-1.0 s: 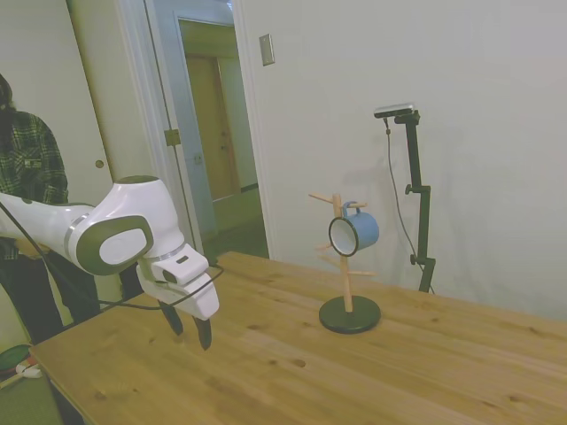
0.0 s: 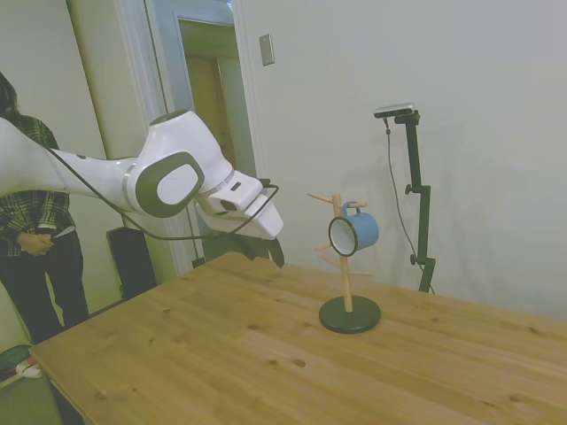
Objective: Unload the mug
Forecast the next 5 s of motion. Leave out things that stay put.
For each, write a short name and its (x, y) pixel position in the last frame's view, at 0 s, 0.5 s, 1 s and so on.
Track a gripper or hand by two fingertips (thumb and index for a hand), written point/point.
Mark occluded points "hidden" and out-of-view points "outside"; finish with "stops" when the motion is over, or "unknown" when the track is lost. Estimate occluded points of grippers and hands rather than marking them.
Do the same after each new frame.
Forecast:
human hand on the right: (37, 236)/(33, 249) (38, 234)/(34, 247) (40, 232)/(36, 245) (41, 230)/(37, 243) (40, 234)/(36, 247) (46, 234)/(43, 248) stops
gripper: (282, 262)/(256, 255) (309, 242)/(282, 237) (349, 242)/(319, 235) (367, 237)/(336, 230) (373, 244)/(343, 238) (380, 245)/(351, 239) (386, 243)/(356, 237) (381, 242)/(361, 238) (372, 238)/(366, 237) (366, 233)/(365, 233) (358, 223)/(358, 223)

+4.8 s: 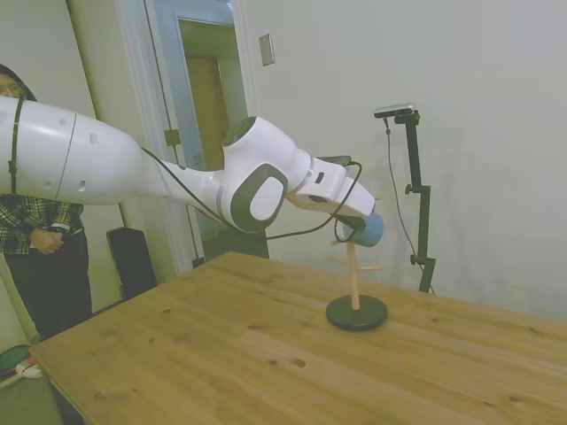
blue enamel mug: (360, 226) (356, 225) (353, 225) (371, 227) (382, 248) (364, 304) (357, 352) (358, 373) (359, 390) stops
gripper: (361, 226)/(361, 226) (353, 222)/(353, 222) (354, 217)/(354, 217) (370, 211)/(369, 210) (407, 240)/(406, 239) (362, 297)/(362, 296) (366, 365)/(366, 364) (370, 387)/(370, 386) (371, 395)/(371, 394) (371, 395)/(371, 395) (369, 386)/(361, 373)

